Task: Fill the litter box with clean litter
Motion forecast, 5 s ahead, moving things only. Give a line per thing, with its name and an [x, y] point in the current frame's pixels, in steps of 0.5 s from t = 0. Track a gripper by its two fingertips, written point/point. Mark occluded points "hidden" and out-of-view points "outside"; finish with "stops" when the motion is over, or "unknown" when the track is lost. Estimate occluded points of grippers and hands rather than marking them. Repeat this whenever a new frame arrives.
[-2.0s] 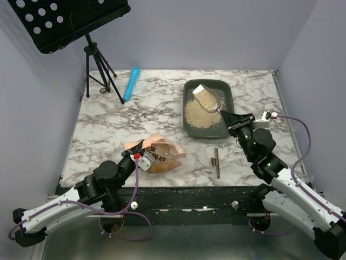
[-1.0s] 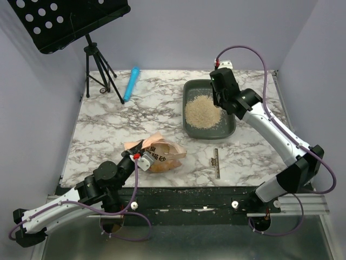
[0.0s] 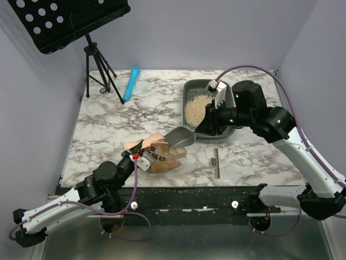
metal scoop: [184, 136] [180, 145] [174, 147] [168, 148] [162, 150] [159, 152] [161, 150] [173, 151] [181, 147] [186, 153] [185, 155]
peach cat litter bag: [158, 154] [158, 154] [158, 154] [158, 154] [156, 154] [156, 154] [157, 154] [163, 155] [166, 156] [165, 159] [164, 159]
robot's left gripper: [145, 140]/[145, 140] [145, 140]/[145, 140] [145, 140]/[145, 140] [145, 140]/[145, 140] [144, 140]/[144, 140] [145, 141]/[145, 141] [151, 144]/[151, 144] [159, 147]/[159, 147] [164, 149]/[164, 149] [163, 150]/[163, 150] [162, 152]/[162, 152]
robot's right gripper: [196, 130]/[198, 127] [190, 139]/[192, 136] [179, 138]/[181, 136] [172, 143]/[175, 143] [162, 148]/[164, 148] [165, 150]/[166, 151] [173, 148]/[173, 149] [187, 149]/[188, 150] [198, 143]/[199, 145] [203, 148]/[204, 149] [204, 153]/[204, 155]

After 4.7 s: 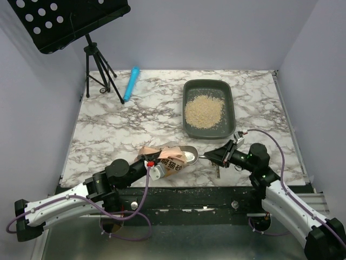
metal scoop: [188, 155] [184, 154] [173, 157] [170, 157] [174, 157] [182, 157] [188, 151] [197, 136] [215, 119] [227, 113] hidden
peach cat litter bag: [164, 160] [164, 159] [156, 158] [154, 157] [153, 157] [153, 157] [155, 155] stops
robot's left gripper: [164, 151]/[164, 151] [160, 149]/[160, 149] [148, 146]/[148, 146] [150, 146]/[150, 146] [155, 146]/[155, 146] [151, 145]/[151, 145] [149, 142]/[149, 142] [142, 139]/[142, 139] stops
robot's right gripper: [205, 153]/[206, 155] [201, 152]/[201, 154] [185, 157]/[185, 159] [185, 155]/[185, 157] [189, 155]/[190, 156] [199, 155]/[199, 157] [204, 155]/[205, 157] [216, 138]/[216, 140] [226, 124]/[228, 126] [229, 101]/[232, 103] [221, 89]/[225, 89]

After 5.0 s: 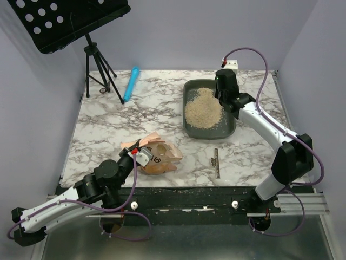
metal scoop: hidden hidden [226, 101] [194, 105] [166, 107] [153, 113] [153, 117] stops
peach cat litter bag: [156, 154] [156, 154] [156, 154] [155, 155] [155, 155] [155, 155] [155, 155] [156, 154] [157, 154] [165, 148] [176, 143]
robot's left gripper: [142, 140]/[142, 140] [142, 140]/[142, 140] [141, 140]/[141, 140] [141, 141]/[141, 141] [141, 141]/[141, 141] [142, 141]/[142, 141] [143, 140]/[143, 140] [143, 140]/[143, 140] [143, 140]/[143, 140] [148, 134]/[148, 134] [163, 128]/[163, 128]
robot's right gripper: [221, 89]/[225, 89] [227, 89]/[231, 89] [232, 102]/[235, 102] [190, 107]/[192, 107] [167, 104]/[169, 104] [162, 111]/[164, 111] [162, 114]/[166, 115] [163, 111]/[169, 112] [177, 101]/[186, 100] [190, 113]/[200, 108] [205, 143]/[216, 141]

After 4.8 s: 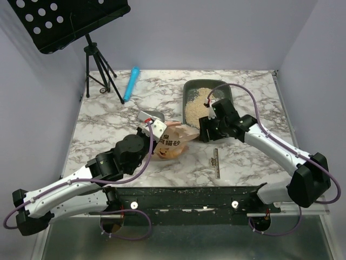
peach cat litter bag: [172, 141] [181, 146] [184, 137] [185, 133] [181, 136] [179, 139] stops
dark green litter box: [209, 109] [209, 109] [208, 102] [205, 91] stops
robot's left gripper: [157, 129]/[157, 129] [172, 129]/[172, 129] [173, 123]/[173, 123] [178, 117]/[178, 117] [173, 123]/[173, 123] [170, 124]/[171, 125] stops
robot's right gripper: [200, 139]/[210, 136] [207, 142]/[219, 142] [208, 133]/[220, 135] [211, 112]/[222, 113] [215, 105]/[226, 102] [201, 135]/[204, 125] [203, 135]/[206, 124] [203, 136]/[205, 126] [201, 142]/[201, 136] [200, 140]/[200, 132] [197, 139]/[196, 131]

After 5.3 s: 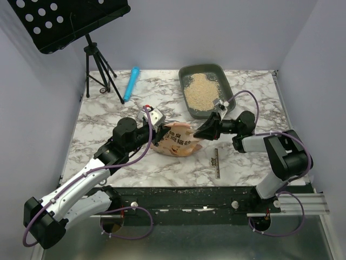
peach cat litter bag: [176, 140] [176, 139] [176, 139] [175, 140] [174, 140] [173, 139] [172, 139] [172, 139] [173, 147] [176, 159] [177, 166]
robot's left gripper: [171, 126]/[171, 127] [160, 118]/[169, 127] [143, 127]/[157, 139] [148, 120]/[159, 129] [163, 125]/[167, 131] [162, 129]/[162, 129] [160, 128]/[160, 128] [160, 128]/[160, 128] [159, 140]/[159, 140] [158, 159]/[158, 159] [160, 173]/[160, 173]
robot's right gripper: [193, 135]/[193, 133] [194, 134]/[194, 134] [195, 134]/[195, 134] [196, 135]/[196, 135] [196, 135]/[196, 135] [197, 136]/[197, 133] [196, 134]/[196, 129] [195, 131]/[195, 131] [196, 137]/[196, 137] [201, 150]/[201, 150] [204, 166]/[204, 166]

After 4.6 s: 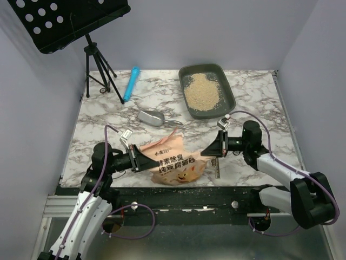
peach cat litter bag: [176, 161] [177, 168] [178, 174] [178, 174] [178, 174] [178, 174] [179, 174] [179, 175] [180, 175] [178, 170] [178, 167]
robot's left gripper: [159, 163]/[159, 163] [160, 175]/[160, 175] [160, 182]/[160, 182] [161, 182]/[161, 182] [161, 182]/[161, 182] [161, 181]/[161, 181] [161, 182]/[161, 182] [161, 181]/[161, 181] [162, 179]/[162, 179] [147, 136]/[148, 136] [158, 148]/[163, 155]
robot's right gripper: [202, 153]/[202, 153] [205, 167]/[205, 167] [205, 172]/[205, 172] [205, 145]/[207, 146] [189, 160]/[191, 156] [190, 178]/[190, 170] [190, 182]/[189, 172] [189, 184]/[189, 178] [189, 180]/[189, 180] [190, 174]/[190, 174] [190, 165]/[190, 165]

